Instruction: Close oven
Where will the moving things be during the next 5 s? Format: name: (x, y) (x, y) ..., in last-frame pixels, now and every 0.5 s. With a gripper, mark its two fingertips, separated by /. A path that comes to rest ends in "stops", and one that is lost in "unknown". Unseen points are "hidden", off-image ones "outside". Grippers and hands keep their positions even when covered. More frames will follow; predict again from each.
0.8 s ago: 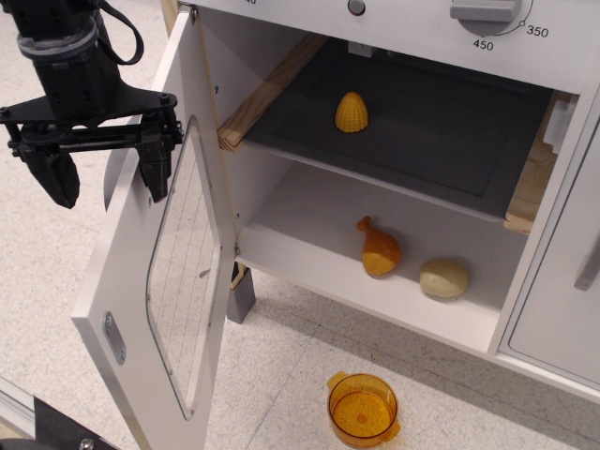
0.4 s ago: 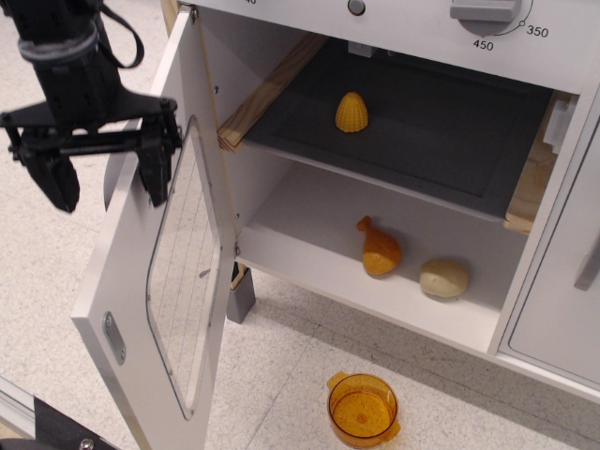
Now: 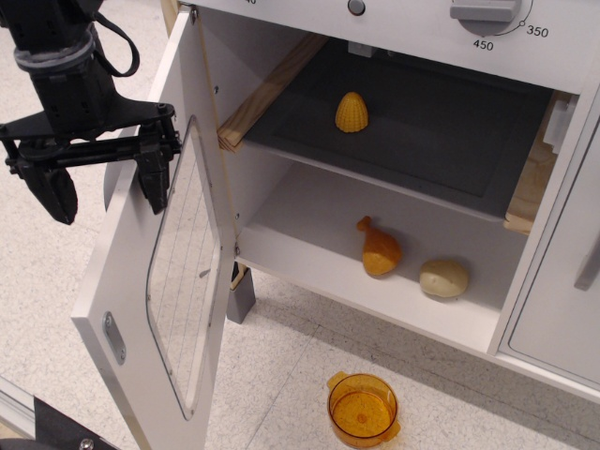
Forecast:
white oven door with window: (167, 267) (184, 266) (221, 260) (282, 245) (307, 231) (304, 233) (303, 233) (319, 225) (338, 212) (356, 192) (369, 172)
black robot gripper: (68, 223)/(157, 213) (111, 241)/(210, 227) (185, 244)/(282, 224) (293, 223)/(374, 197) (300, 220)/(382, 195) (222, 246)/(314, 230) (179, 296)/(275, 292) (260, 307)/(350, 304) (335, 305)/(419, 300) (378, 272)/(456, 261) (407, 232)/(478, 214)

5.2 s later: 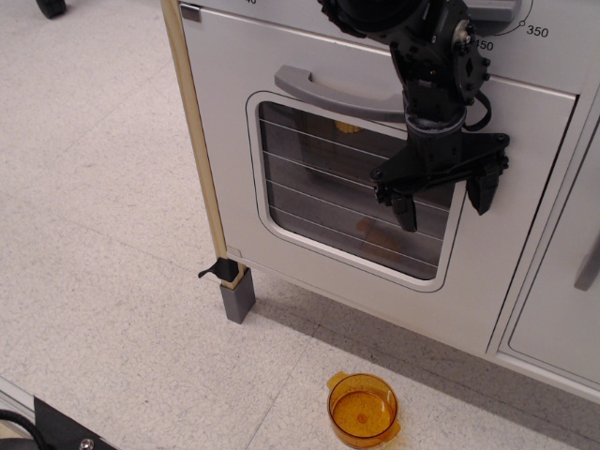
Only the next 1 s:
black robot gripper: (411, 232)/(482, 214) (397, 251)/(468, 236) (381, 265)/(455, 252)

